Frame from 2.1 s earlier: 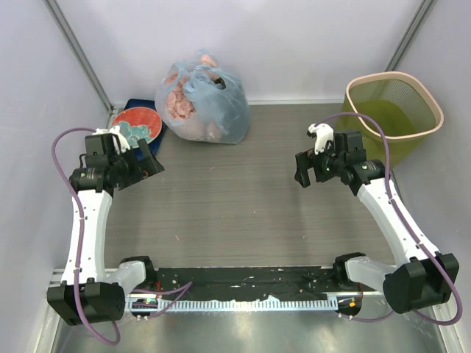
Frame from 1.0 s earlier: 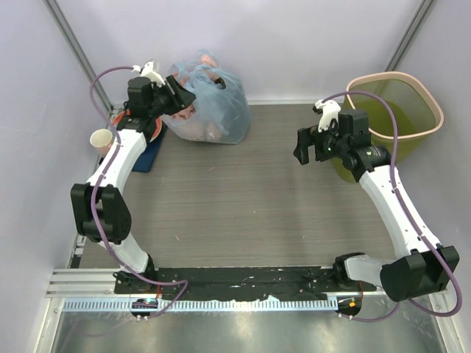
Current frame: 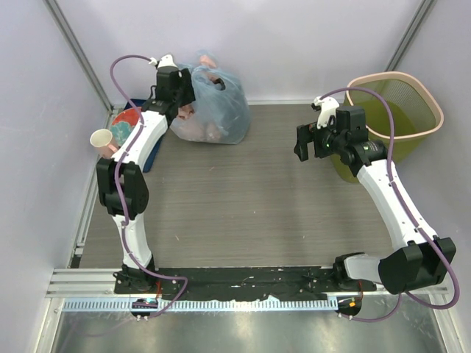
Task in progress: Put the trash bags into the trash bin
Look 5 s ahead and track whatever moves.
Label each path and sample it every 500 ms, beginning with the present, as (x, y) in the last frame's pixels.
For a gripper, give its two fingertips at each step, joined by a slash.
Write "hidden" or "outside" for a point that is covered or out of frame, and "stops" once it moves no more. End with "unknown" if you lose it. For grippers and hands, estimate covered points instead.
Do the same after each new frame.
empty light blue plastic bag: (200, 88) (200, 86) (195, 67) (179, 43) (217, 114) (230, 144) (239, 144) (237, 147) (238, 154) (226, 186) (221, 175)
robot's left gripper: (184, 96)/(197, 90) (192, 83)/(192, 83) (183, 66)/(183, 66) (166, 55)/(166, 55) (206, 117)/(206, 117) (224, 141)/(224, 141) (191, 137)/(199, 139) (209, 153)/(218, 156) (205, 129)/(205, 129) (223, 159)/(223, 159) (214, 131)/(214, 131)
robot's right gripper: (296, 150)/(320, 142) (296, 150)/(320, 142) (292, 148)/(315, 139) (284, 138)/(304, 123) (248, 150)/(261, 127) (244, 149)/(248, 142) (268, 137)/(269, 137) (261, 146)/(261, 146) (275, 146)/(286, 144) (268, 165)/(282, 157) (256, 197)/(272, 199)

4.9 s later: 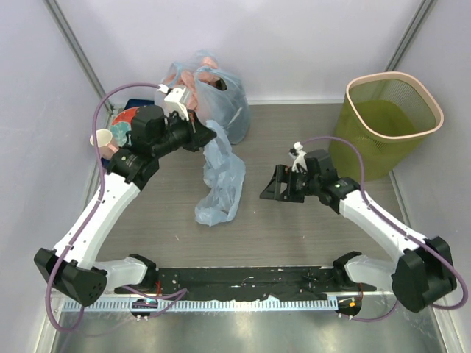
empty light blue plastic bag: (222, 176) (219, 163) (219, 168) (223, 166) (223, 167) (224, 169) (229, 168) (233, 175) (232, 183) (249, 183) (257, 182)
robot's left gripper: (215, 133)/(215, 133) (204, 130)/(204, 130) (197, 155)/(197, 155) (201, 162)/(202, 162) (201, 162)/(201, 162) (201, 165)/(201, 165) (192, 191)/(192, 191) (193, 187)/(204, 193) (189, 194)/(207, 204) (190, 198)/(210, 201) (213, 217)/(229, 218)
robot's right gripper: (261, 196)/(277, 198) (234, 200)/(245, 205) (267, 165)/(272, 167) (235, 196)/(255, 201) (227, 198)/(245, 212) (230, 200)/(241, 211) (263, 184)/(263, 184) (270, 194)/(270, 194) (270, 192)/(270, 192) (294, 175)/(294, 175) (298, 177)/(298, 177)

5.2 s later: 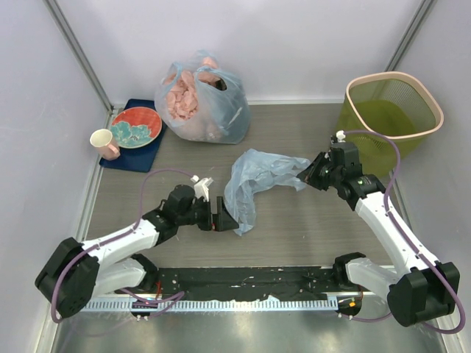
empty light blue plastic bag: (258, 182) (259, 169) (263, 122) (258, 105) (264, 137) (245, 159) (229, 169) (244, 185) (242, 189) (219, 179) (197, 170)
robot's left gripper: (223, 224)/(238, 225) (226, 195)/(226, 195) (210, 94)/(210, 94) (223, 208)/(223, 208) (217, 153)/(217, 153) (211, 170)/(211, 171) (231, 167)/(235, 174) (241, 163)/(247, 177) (235, 166)/(235, 166) (204, 156)/(204, 156) (197, 144)/(197, 145)
robot's right gripper: (299, 177)/(299, 177) (302, 181)/(302, 181) (316, 80)/(316, 80) (298, 199)/(298, 199) (297, 160)/(297, 160) (277, 164)/(277, 164) (244, 159)/(244, 159) (233, 159)/(233, 159) (239, 147)/(245, 141) (332, 121)/(361, 107) (359, 124)/(377, 116)

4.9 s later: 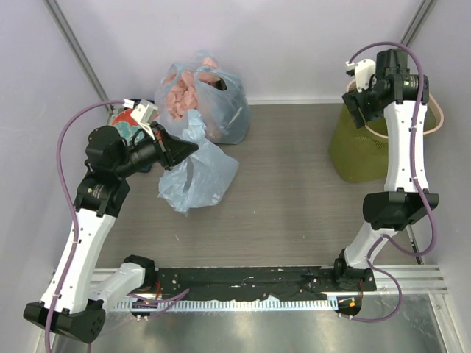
empty light blue plastic bag: (198, 170) (186, 160) (180, 154) (178, 151) (180, 153) (179, 152) (179, 153) (179, 153) (178, 149) (177, 141) (173, 111)
olive green trash bin: (383, 126) (375, 124) (329, 139) (284, 155) (284, 157) (285, 158) (288, 161) (288, 161) (288, 161) (288, 161) (283, 163)
pale pink bin rim ring: (394, 105) (381, 105) (332, 121) (285, 137) (286, 140) (287, 140) (291, 136) (301, 99) (347, 95) (369, 149) (362, 172)
robot's left gripper: (197, 144)/(197, 144) (178, 128)/(178, 128) (176, 124)/(176, 124) (173, 123)/(173, 123) (173, 123)/(173, 123) (172, 123)/(172, 123) (172, 123)/(172, 123) (172, 123)/(172, 123) (172, 120)/(172, 120) (172, 114)/(172, 114) (160, 77)/(160, 78)
robot's right gripper: (356, 124)/(378, 113) (348, 131)/(349, 131) (312, 144)/(313, 143) (278, 173)/(280, 168) (278, 179)/(282, 169) (280, 172)/(281, 172) (289, 168)/(289, 167) (301, 114)/(301, 113) (354, 68)/(355, 68) (345, 154)/(346, 154) (326, 163)/(345, 159)

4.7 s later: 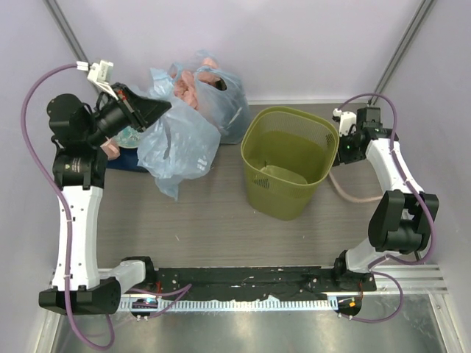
empty light blue plastic bag: (177, 135) (169, 87) (215, 92) (245, 121) (227, 128) (220, 126) (236, 135) (244, 143) stops
olive green trash bin: (288, 161) (278, 165) (260, 168) (252, 169) stops
robot's left gripper: (169, 102)/(169, 102) (158, 46)/(158, 46) (198, 50)/(198, 51) (223, 99)/(223, 99) (211, 97)/(211, 97) (218, 94)/(218, 95) (251, 119)/(251, 119) (266, 132)/(266, 132) (266, 137)/(266, 137) stops
robot's right gripper: (329, 164)/(344, 160) (317, 161)/(334, 159) (289, 158)/(304, 156) (318, 128)/(336, 123) (292, 137)/(299, 128) (260, 144)/(263, 140) (286, 129)/(303, 117) (280, 129)/(292, 120) (261, 130)/(271, 123) (285, 127)/(295, 122) (262, 125)/(269, 122)

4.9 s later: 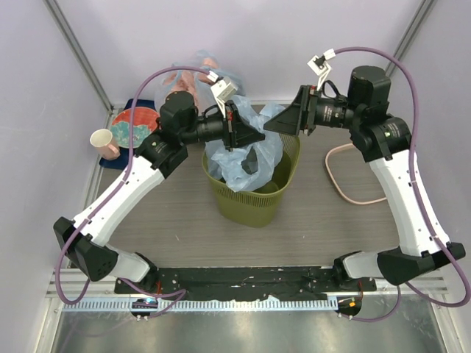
empty light blue plastic bag: (244, 145) (246, 149) (251, 154) (242, 161) (236, 170) (237, 176) (244, 171) (248, 162) (249, 162) (251, 162) (255, 162)
robot's left gripper: (265, 136)/(265, 136) (255, 136)/(258, 141) (215, 140)/(215, 140) (171, 141)/(171, 141) (165, 150)/(165, 150) (165, 172)/(165, 172) (171, 161)/(171, 161) (180, 145)/(180, 145) (170, 131)/(184, 141) (188, 130)/(196, 146) (202, 140)/(205, 148)
robot's right gripper: (265, 126)/(272, 123) (272, 119)/(272, 119) (290, 150)/(290, 150) (304, 173)/(304, 173) (306, 203)/(306, 203) (305, 209)/(305, 209) (316, 176)/(316, 176) (320, 157)/(320, 157) (312, 148)/(332, 141) (310, 150)/(327, 137) (311, 166)/(329, 152)

